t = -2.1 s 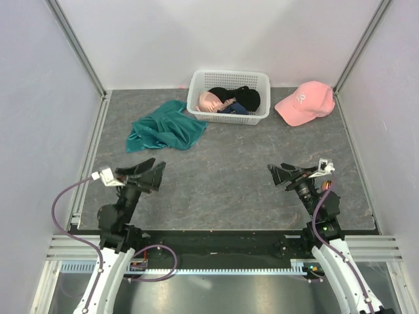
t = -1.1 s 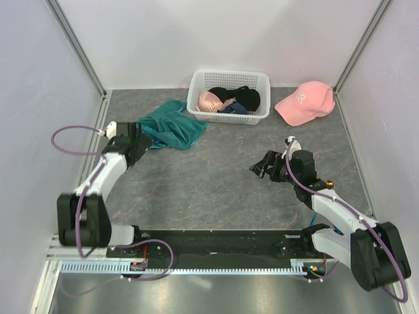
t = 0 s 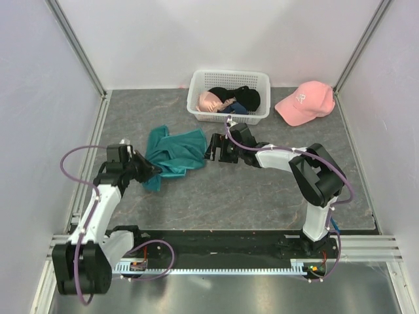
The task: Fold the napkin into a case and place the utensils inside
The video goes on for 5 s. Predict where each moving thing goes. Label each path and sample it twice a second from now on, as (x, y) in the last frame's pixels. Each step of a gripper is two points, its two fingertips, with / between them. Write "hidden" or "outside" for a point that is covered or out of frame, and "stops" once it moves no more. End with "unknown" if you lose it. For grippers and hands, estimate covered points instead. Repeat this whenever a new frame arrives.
teal cloth napkin: (173, 154) (175, 169) (176, 176) (178, 175) (178, 175) (179, 175) (192, 174) (239, 168) (265, 172) (221, 181) (217, 179)
robot's left gripper: (160, 169)/(160, 169) (164, 187)/(166, 184) (178, 177)/(193, 175) (193, 180)/(210, 186) (186, 177)/(201, 181) (192, 185)/(194, 185) (206, 176)/(206, 176) (285, 174)/(285, 174) (231, 160)/(231, 160) (169, 184)/(184, 175) (197, 150)/(197, 150)
robot's right gripper: (204, 158)/(219, 159) (199, 158)/(208, 159) (211, 160)/(211, 160) (242, 158)/(242, 158) (216, 167)/(224, 167) (209, 166)/(216, 166) (222, 153)/(222, 153) (288, 112)/(288, 112) (236, 110)/(236, 110) (187, 155)/(200, 152) (237, 170)/(242, 170)

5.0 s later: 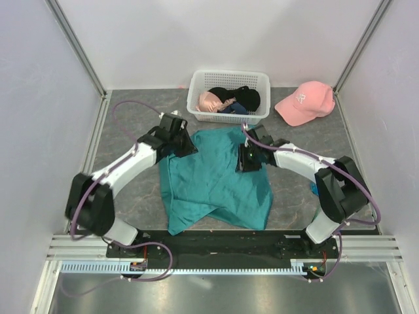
teal cloth napkin: (217, 179) (215, 179) (207, 173) (209, 172) (217, 172) (225, 171) (223, 171) (217, 172) stops
robot's left gripper: (197, 150)/(197, 150) (190, 147)/(190, 147) (160, 129)/(160, 129) (178, 161)/(178, 161) (192, 149)/(193, 149) (179, 166)/(180, 166) (183, 176)/(183, 176) (147, 171)/(149, 171) (193, 175)/(193, 175) (187, 194)/(187, 194) (180, 202)/(180, 202)
robot's right gripper: (237, 170)/(242, 170) (246, 183)/(246, 183) (248, 182)/(248, 182) (233, 165)/(236, 165) (250, 176)/(253, 176) (241, 167)/(249, 167) (240, 169)/(246, 170) (242, 168)/(249, 169) (245, 170)/(256, 171) (247, 174)/(256, 175) (247, 169)/(255, 170)

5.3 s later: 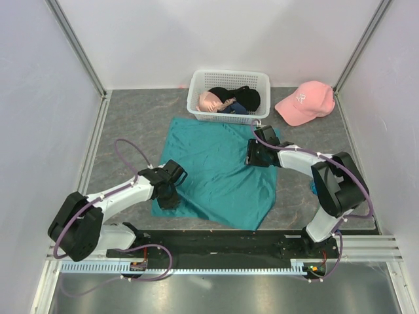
robot's left gripper: (174, 207)/(174, 207) (181, 198)/(181, 198) (210, 178)/(210, 178) (213, 179)/(213, 179) (212, 180)/(212, 180) (218, 182)/(218, 182) (209, 185)/(209, 185) (205, 187)/(205, 187) (203, 187)/(203, 187) (200, 184)/(200, 184) (188, 174)/(192, 172)
robot's right gripper: (246, 163)/(254, 164) (242, 154)/(257, 155) (266, 192)/(279, 196) (262, 202)/(267, 204) (234, 177)/(243, 180) (240, 189)/(249, 190) (227, 189)/(237, 188) (228, 189)/(234, 187) (231, 187)/(232, 187) (262, 202)/(262, 202) (262, 183)/(283, 187)

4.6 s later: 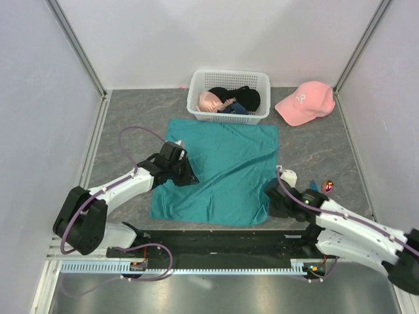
robot's left gripper: (197, 181)/(198, 181) (187, 176)/(191, 174) (181, 186)/(187, 183) (184, 182)/(189, 179) (189, 170)/(194, 167) (175, 180)/(183, 175) (163, 198)/(171, 190) (157, 209)/(166, 200) (153, 214)/(162, 204) (156, 218)/(162, 211) (161, 211)/(161, 211)
robot's right gripper: (267, 210)/(271, 211) (263, 171)/(283, 174) (252, 154)/(266, 155) (257, 172)/(270, 174) (257, 155)/(270, 157) (271, 176)/(287, 181) (277, 208)/(285, 212) (280, 210)/(281, 210) (280, 210)/(280, 210) (279, 209)/(279, 209) (277, 203)/(277, 203)

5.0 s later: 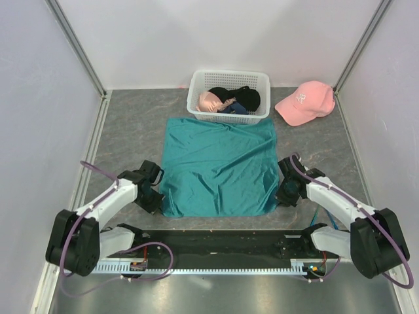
teal cloth napkin: (219, 169) (220, 159) (221, 172) (223, 192) (223, 173) (223, 171) (223, 178) (223, 183) (223, 183) (223, 179) (222, 171)
robot's left gripper: (161, 211)/(161, 211) (156, 168)/(156, 168) (115, 165)/(115, 165) (145, 122)/(145, 122) (161, 119)/(161, 119) (168, 123)/(168, 123) (163, 155)/(163, 155) (160, 182)/(160, 182) (162, 198)/(162, 198) (166, 195)/(166, 195) (161, 179)/(161, 179)
robot's right gripper: (277, 203)/(277, 203) (286, 171)/(286, 171) (341, 171)/(341, 171) (313, 127)/(313, 127) (284, 113)/(284, 113) (276, 119)/(276, 119) (281, 157)/(281, 157) (283, 187)/(283, 187) (284, 202)/(284, 202) (281, 196)/(281, 196) (283, 181)/(283, 181)

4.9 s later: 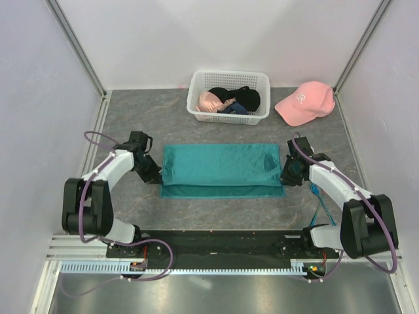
robot's left gripper: (162, 182)/(162, 182) (161, 190)/(161, 190) (162, 191)/(162, 191) (162, 192)/(162, 192) (162, 193)/(162, 193) (155, 195)/(165, 186) (165, 187)/(165, 187) (162, 192)/(162, 192) (173, 158)/(173, 158) (174, 155)/(174, 155) (168, 154)/(168, 154)
robot's right gripper: (282, 183)/(282, 183) (283, 184)/(283, 184) (282, 190)/(282, 190) (282, 190)/(282, 190) (282, 192)/(282, 192) (281, 181)/(291, 186) (281, 188)/(282, 188) (281, 180)/(285, 182) (277, 151)/(278, 151) (275, 147)/(275, 147) (276, 147)/(276, 147)

